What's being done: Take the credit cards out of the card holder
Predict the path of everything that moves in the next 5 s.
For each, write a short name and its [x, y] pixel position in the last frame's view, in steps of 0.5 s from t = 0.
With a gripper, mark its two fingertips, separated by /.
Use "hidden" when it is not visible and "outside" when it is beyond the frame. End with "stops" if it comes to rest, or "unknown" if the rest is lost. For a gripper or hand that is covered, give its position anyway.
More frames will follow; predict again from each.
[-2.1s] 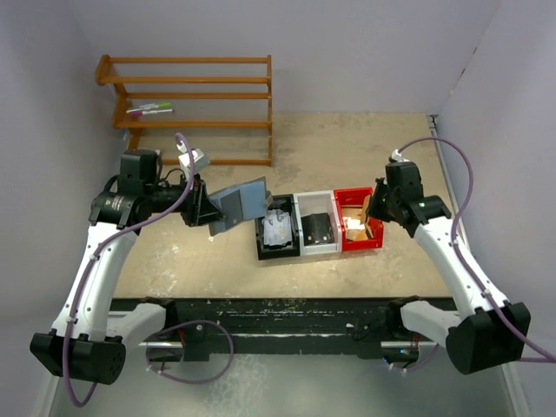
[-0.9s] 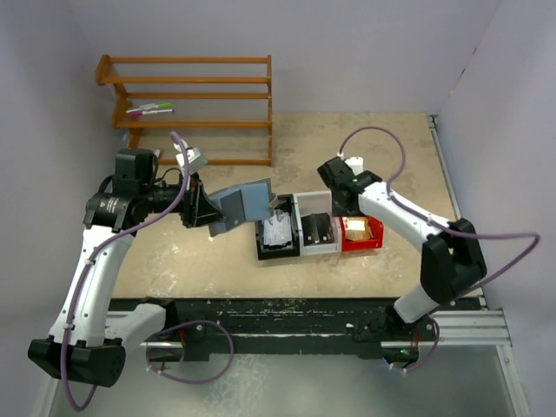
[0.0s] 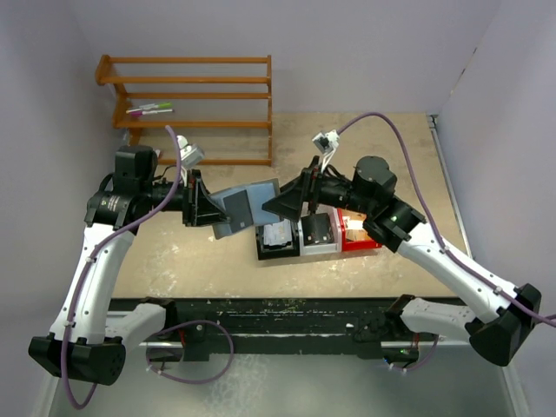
blue and grey card holder: [246, 208] [247, 209] [248, 216] [250, 219] [251, 221] [253, 222] [253, 222] [252, 224] [252, 221] [251, 214] [252, 213]
black card: [238, 211] [239, 212] [239, 218] [242, 222] [243, 224] [245, 226] [242, 226] [245, 229] [256, 224] [270, 212] [271, 213]
robot's left gripper: [232, 216]/[233, 219] [232, 216]/[233, 219] [232, 219]/[232, 224] [231, 222]/[229, 230] [232, 215]/[232, 223] [231, 220]/[230, 227] [232, 217]/[232, 221] [231, 221]/[230, 227] [231, 218]/[231, 218] [230, 210]/[230, 211] [231, 211]/[231, 211]
robot's right gripper: [262, 203]/[274, 192] [254, 204]/[254, 203] [258, 210]/[258, 210] [259, 213]/[259, 213] [259, 214]/[259, 214] [261, 216]/[261, 216] [261, 216]/[261, 216] [261, 218]/[261, 218] [262, 217]/[262, 217] [261, 223]/[264, 216] [263, 221]/[270, 210]

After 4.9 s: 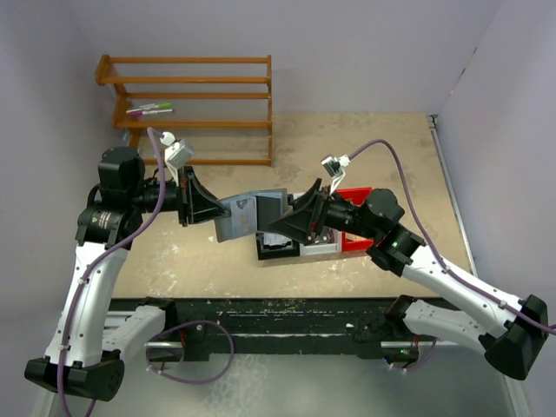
black card: [269, 214] [276, 211] [276, 211] [272, 213] [270, 220] [269, 212] [269, 210] [269, 209] [269, 210] [269, 214] [271, 226]
robot's left gripper: [231, 210]/[231, 211] [231, 207]/[233, 221] [238, 212]/[234, 223] [237, 212]/[234, 222] [238, 216]/[237, 216] stops
robot's right gripper: [267, 224]/[273, 212] [266, 210]/[266, 210] [271, 202]/[271, 202] [265, 205]/[265, 205] [261, 212]/[263, 210] [301, 179]/[308, 177] [260, 206]/[262, 203] [258, 215]/[261, 212] [252, 211]/[253, 209] [250, 211]/[250, 211] [259, 220]/[259, 220]

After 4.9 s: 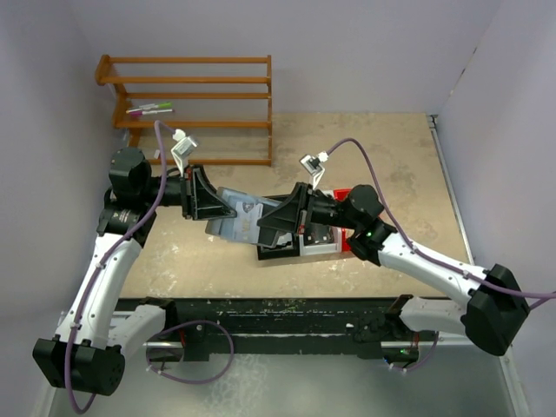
blue and grey card holder: [244, 218] [245, 218] [246, 217] [244, 212] [239, 207] [237, 208] [237, 210] [237, 213] [239, 222] [247, 223] [262, 212]
silver card: [248, 222] [254, 222] [256, 221] [282, 225] [285, 228] [278, 229] [277, 230] [277, 229] [277, 229] [277, 229] hidden
black card: [270, 226] [274, 226] [275, 225] [267, 219] [259, 213] [256, 214] [255, 216] [255, 220] [258, 231] [263, 236] [272, 232]
robot's left gripper: [237, 211]/[237, 212] [237, 211]/[236, 213] [238, 210]/[237, 211] [236, 207]/[237, 209] [228, 196]/[229, 199] [228, 203]/[229, 206] [228, 206]/[229, 209] [228, 207]/[229, 209] [232, 218]/[232, 220] [233, 224]/[232, 229] [235, 215]/[235, 231]
robot's right gripper: [257, 220]/[257, 220] [261, 219]/[261, 218] [259, 215]/[259, 215] [299, 220]/[299, 220] [290, 219]/[290, 219] [271, 222]/[271, 222] [270, 215]/[279, 215] [270, 188]/[289, 182] [244, 220]/[249, 200] [232, 229]/[232, 228] [261, 204]/[261, 203]

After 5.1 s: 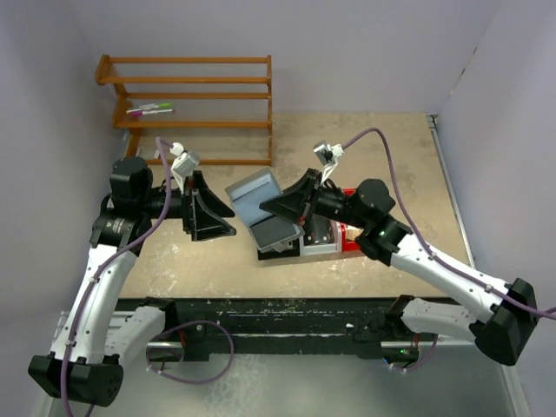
blue and grey card holder: [264, 210] [250, 208] [245, 212] [246, 209] [252, 194] [253, 189] [257, 189] [260, 189] [255, 191] [254, 193] [252, 196]
black card: [273, 231] [257, 229] [249, 232] [245, 228] [242, 211] [238, 205] [242, 202] [245, 199] [246, 197] [245, 200] [245, 204]
robot's left gripper: [235, 214]/[236, 229] [235, 205]/[235, 208] [236, 214]/[236, 216] [235, 213]/[235, 222] [237, 206]/[240, 215] [239, 202]/[238, 204] [239, 207]/[237, 209] [239, 209]/[239, 209] [239, 206]/[239, 207] [238, 213]/[238, 213] [237, 215]/[237, 216]
robot's right gripper: [259, 203]/[259, 202] [242, 197]/[242, 196] [244, 194]/[245, 184] [246, 205]/[246, 205] [264, 179]/[265, 178] [258, 187]/[258, 186] [269, 183]/[270, 182] [269, 189]/[271, 186] [304, 162]/[318, 164] [265, 195]/[272, 189] [262, 208]/[266, 200]

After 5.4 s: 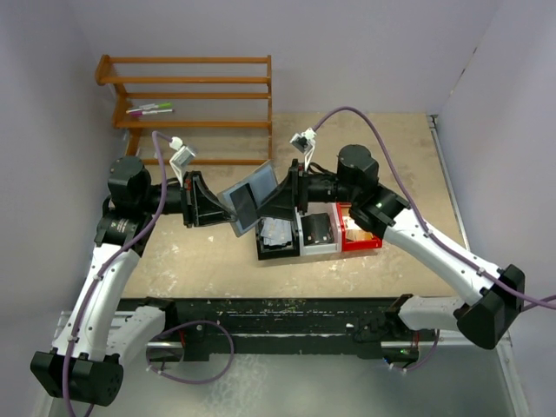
black card: [244, 207] [244, 211] [244, 215] [246, 216] [251, 214] [252, 211] [255, 210] [275, 200] [298, 198] [317, 212] [316, 228]
robot's right gripper: [255, 210]/[259, 203] [248, 213]/[251, 207] [253, 221]/[253, 216] [258, 222]/[257, 220] [256, 216]/[256, 216] [258, 214]/[258, 213] [261, 212]/[261, 212] [269, 211]/[269, 211] [307, 201]/[307, 201] [325, 214]/[325, 214] [318, 221]/[319, 221]

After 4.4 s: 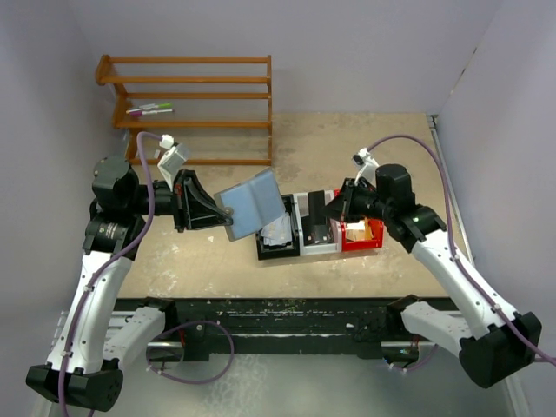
black card: [317, 208] [316, 223] [316, 228] stops
robot's right gripper: [321, 211]/[321, 211] [320, 221]/[320, 221] [310, 213]/[327, 213] [280, 200]/[291, 196] [283, 199]/[280, 193] [289, 208]/[284, 203] [298, 214]/[292, 207] [290, 207]/[289, 206] [292, 211]/[290, 209] stops

